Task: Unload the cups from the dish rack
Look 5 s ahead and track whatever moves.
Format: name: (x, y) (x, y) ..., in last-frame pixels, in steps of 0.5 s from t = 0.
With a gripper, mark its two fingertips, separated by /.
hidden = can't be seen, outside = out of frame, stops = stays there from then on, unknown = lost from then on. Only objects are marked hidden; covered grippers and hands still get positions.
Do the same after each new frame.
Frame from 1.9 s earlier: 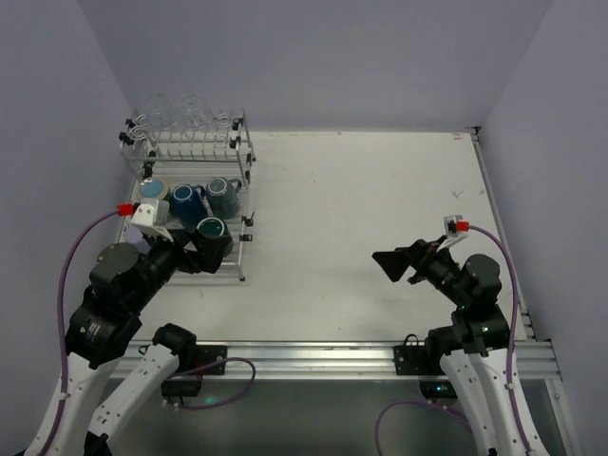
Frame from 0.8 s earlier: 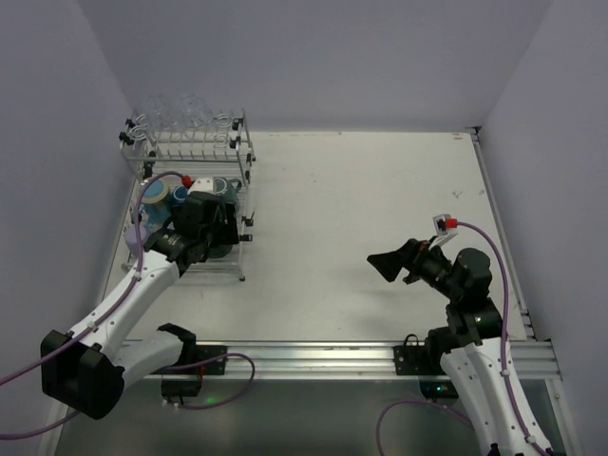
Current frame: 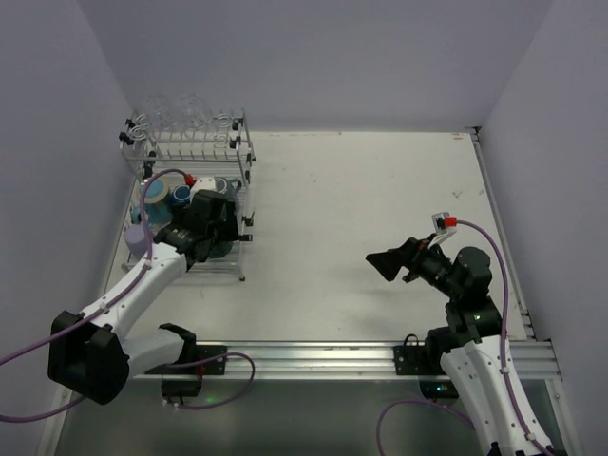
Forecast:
dark green mug: (216, 237) (217, 236) (222, 227) (258, 212) (283, 218) (294, 223) (310, 233) (324, 204) (328, 181) (327, 193) (326, 194)
robot's left gripper: (193, 232)/(228, 229) (198, 231)/(229, 227) (198, 225)/(230, 220) (238, 205)/(262, 204) (267, 211)/(280, 214) (281, 220)/(290, 225) (266, 210)/(285, 220) (224, 229)/(255, 238) (220, 230)/(250, 242) (214, 229)/(246, 237) (182, 232)/(217, 224)
robot's right gripper: (368, 255)/(386, 251) (367, 257)/(385, 252) (363, 256)/(377, 253) (329, 251)/(336, 245) (300, 238)/(304, 231) (288, 234)/(289, 231) (302, 244)/(303, 242) (309, 205)/(312, 204) (315, 187)/(319, 186) (316, 200)/(319, 198) (309, 201)/(324, 193)

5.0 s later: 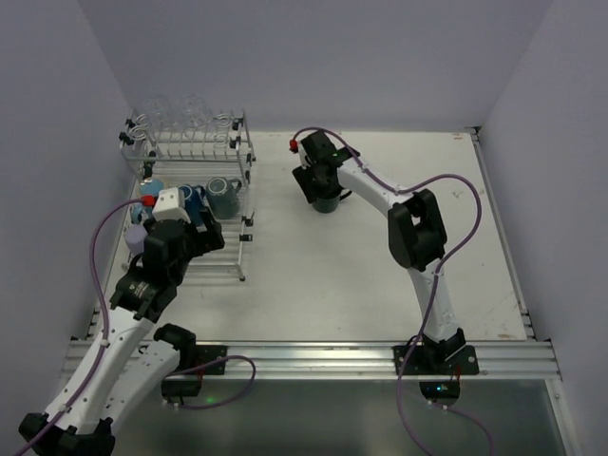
clear glass tumbler: hidden hidden hidden hidden (219, 219) (237, 223) (254, 230) (270, 225) (339, 176) (378, 179) (377, 184)
robot's left gripper: (183, 232)/(218, 225) (166, 236)/(198, 219) (152, 244)/(183, 225) (162, 239)/(184, 226) (187, 227)/(208, 217) (229, 218)/(241, 217) (235, 222)/(243, 227) (238, 219)/(251, 227) (215, 217)/(241, 224) (219, 226)/(246, 232) (219, 228)/(246, 233)
robot's right gripper: (310, 201)/(323, 193) (300, 182)/(327, 166) (298, 183)/(323, 163) (290, 191)/(314, 170) (284, 223)/(301, 208) (268, 245)/(277, 236) (265, 247)/(270, 241) (265, 241)/(265, 241) (337, 182)/(339, 182) (367, 186)/(368, 186) (365, 190)/(366, 189)

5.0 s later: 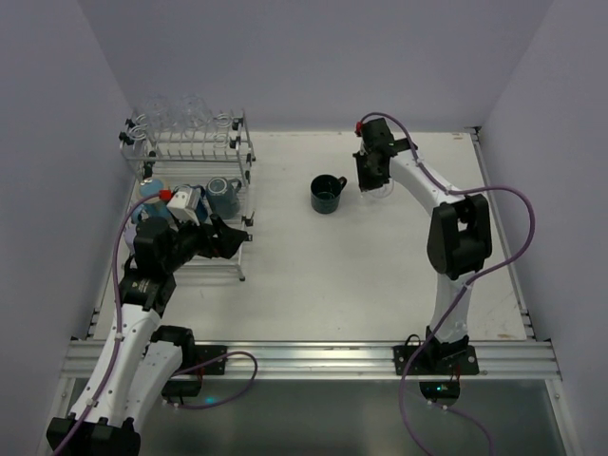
lavender plastic cup: (140, 241) (140, 241) hidden hidden hidden hidden (177, 216) (226, 214) (268, 219) (284, 218) (337, 195)
robot's left gripper: (219, 228)/(246, 233) (206, 232)/(236, 232) (158, 236)/(192, 222) (136, 256)/(167, 234) (123, 259)/(152, 236) (129, 248)/(149, 233) (142, 229)/(162, 214) (207, 217)/(219, 212) (256, 217)/(263, 220) (268, 221)/(275, 226) (242, 207)/(262, 221)
robot's right gripper: (364, 190)/(365, 190) (349, 195)/(362, 193) (337, 198)/(366, 193) (338, 207)/(365, 201) (336, 208)/(362, 201) (334, 209)/(360, 203) (330, 209)/(354, 203) (329, 217)/(343, 212) (292, 239)/(298, 230) (283, 226)/(283, 225) (316, 214)/(317, 213)

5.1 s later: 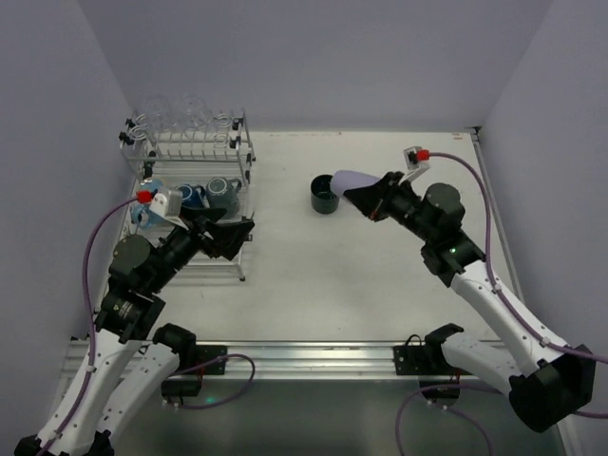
lavender plastic cup: (356, 186) (409, 181) (410, 198) stops
robot's left gripper: (227, 209)/(253, 221) (214, 226)/(245, 237) (208, 227)/(240, 236) (205, 226)/(238, 233) (196, 197)/(232, 197) (180, 114)/(222, 106) (171, 102)/(209, 94) (176, 107)/(212, 102) (174, 109)/(209, 105) (178, 106)/(206, 102) (179, 102)/(207, 98)
robot's right gripper: (345, 192)/(348, 192) (406, 195)/(409, 196) (398, 201)/(402, 202) (390, 192)/(408, 196) (363, 214)/(386, 216) (359, 220)/(379, 218) (352, 226)/(369, 223) (351, 227)/(368, 224) (351, 227)/(367, 224) (351, 228)/(367, 224) (349, 224)/(363, 219)

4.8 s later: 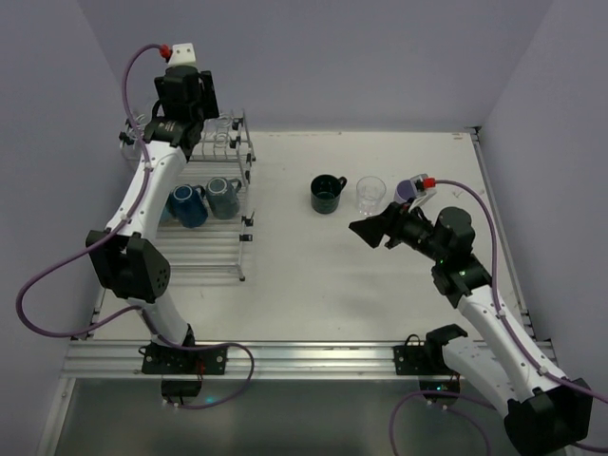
clear glass tumbler: hidden hidden (272, 158) (320, 195) (346, 200) (384, 221) (430, 222) (400, 180) (377, 168) (375, 180) (372, 185)
robot's left gripper: (179, 105)/(206, 101) (187, 100)/(214, 96) (248, 145)/(267, 146) (298, 187)/(308, 192) (287, 187)/(304, 198) (238, 212)/(268, 228) (231, 223)/(259, 245) (222, 223)/(253, 242) stops
robot's right gripper: (351, 224)/(366, 219) (341, 223)/(352, 218) (316, 220)/(320, 213) (313, 208)/(317, 200) (323, 204)/(324, 203) (368, 224)/(372, 224) (414, 222)/(418, 224) (387, 166)/(392, 167) (363, 172)/(368, 172) (361, 185)/(365, 185) (358, 190)/(365, 189)

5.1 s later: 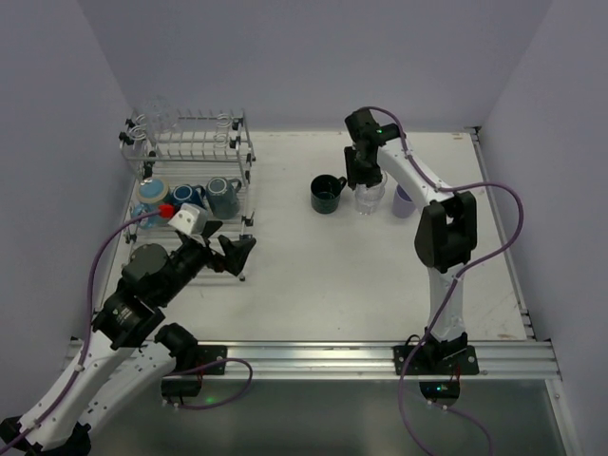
clear glass tumbler: (160, 115) (160, 115) (160, 115) hidden hidden hidden hidden hidden (288, 192) (303, 195) (316, 198)
robot's left gripper: (223, 222)/(254, 238) (216, 218)/(249, 228) (206, 143)/(246, 142) (144, 120)/(182, 107) (142, 114)/(178, 104) (149, 114)/(175, 107) (161, 115)/(188, 108) (241, 161)/(258, 161) (277, 181)/(286, 186) (286, 187)/(294, 191) (227, 185)/(257, 194)
robot's right gripper: (355, 188)/(368, 187) (345, 186)/(374, 184) (352, 234)/(375, 232) (347, 233)/(367, 228) (342, 237)/(361, 232) (342, 237)/(361, 232) (341, 231)/(359, 226) (320, 212)/(328, 209) (303, 204)/(307, 201) (296, 204)/(296, 203) (340, 181)/(341, 181)

